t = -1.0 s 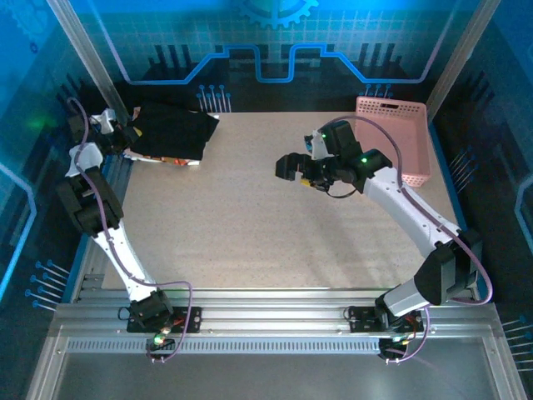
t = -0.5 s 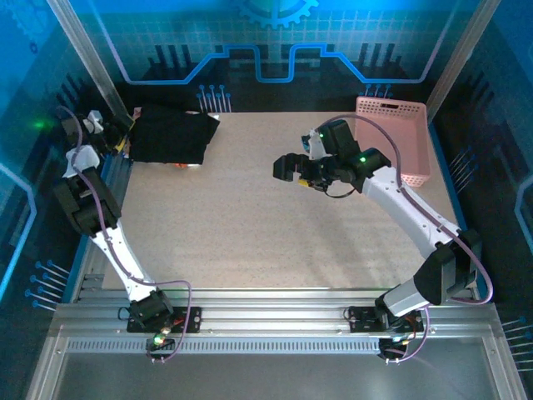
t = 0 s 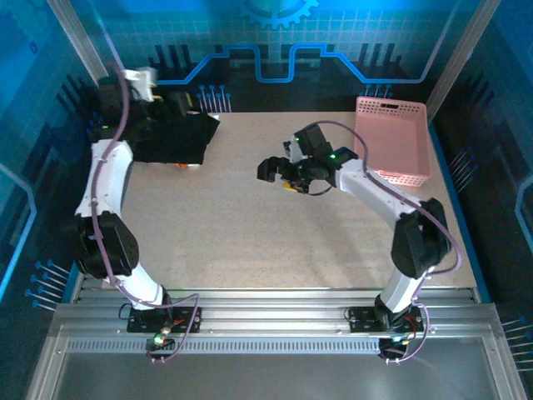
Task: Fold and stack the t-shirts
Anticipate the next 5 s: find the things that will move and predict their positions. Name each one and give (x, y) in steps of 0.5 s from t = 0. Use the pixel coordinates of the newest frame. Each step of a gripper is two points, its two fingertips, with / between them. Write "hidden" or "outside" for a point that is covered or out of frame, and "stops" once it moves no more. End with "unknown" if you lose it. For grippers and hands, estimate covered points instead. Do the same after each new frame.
folded black t-shirt: (171, 136) (171, 136) (171, 136) (171, 136) (168, 132) (165, 128) (162, 126) (163, 133) (167, 138) (169, 141) (172, 144)
robot's left gripper: (159, 100)/(185, 98) (179, 152)/(205, 153) (186, 164)/(212, 168) (193, 160)/(195, 161) (185, 148)/(185, 148) (159, 128)/(159, 128) (156, 137)/(157, 137) (149, 141)/(150, 141) (184, 147)/(184, 147) (190, 156)/(203, 146) (163, 127)/(173, 110)
robot's right gripper: (259, 178)/(283, 186) (229, 149)/(249, 158) (228, 145)/(245, 158) (231, 140)/(245, 155) (217, 147)/(230, 162) (209, 143)/(218, 156) (207, 146)/(215, 157) (203, 154)/(209, 164) (207, 158)/(214, 168) (216, 143)/(228, 155) (241, 135)/(259, 146)

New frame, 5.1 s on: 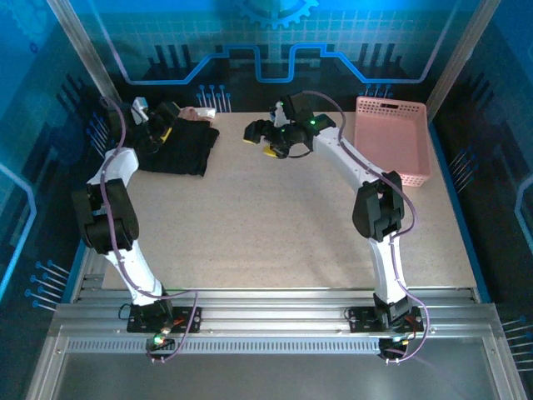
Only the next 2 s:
robot's left gripper: (170, 127)/(179, 110) (165, 150)/(175, 131) (138, 132)/(149, 112) (152, 201)/(174, 189) (162, 192)/(187, 186)
robot's right gripper: (245, 140)/(263, 151) (255, 143)/(276, 153) (343, 174)/(371, 184) (364, 215)/(392, 220) (352, 194)/(381, 194)

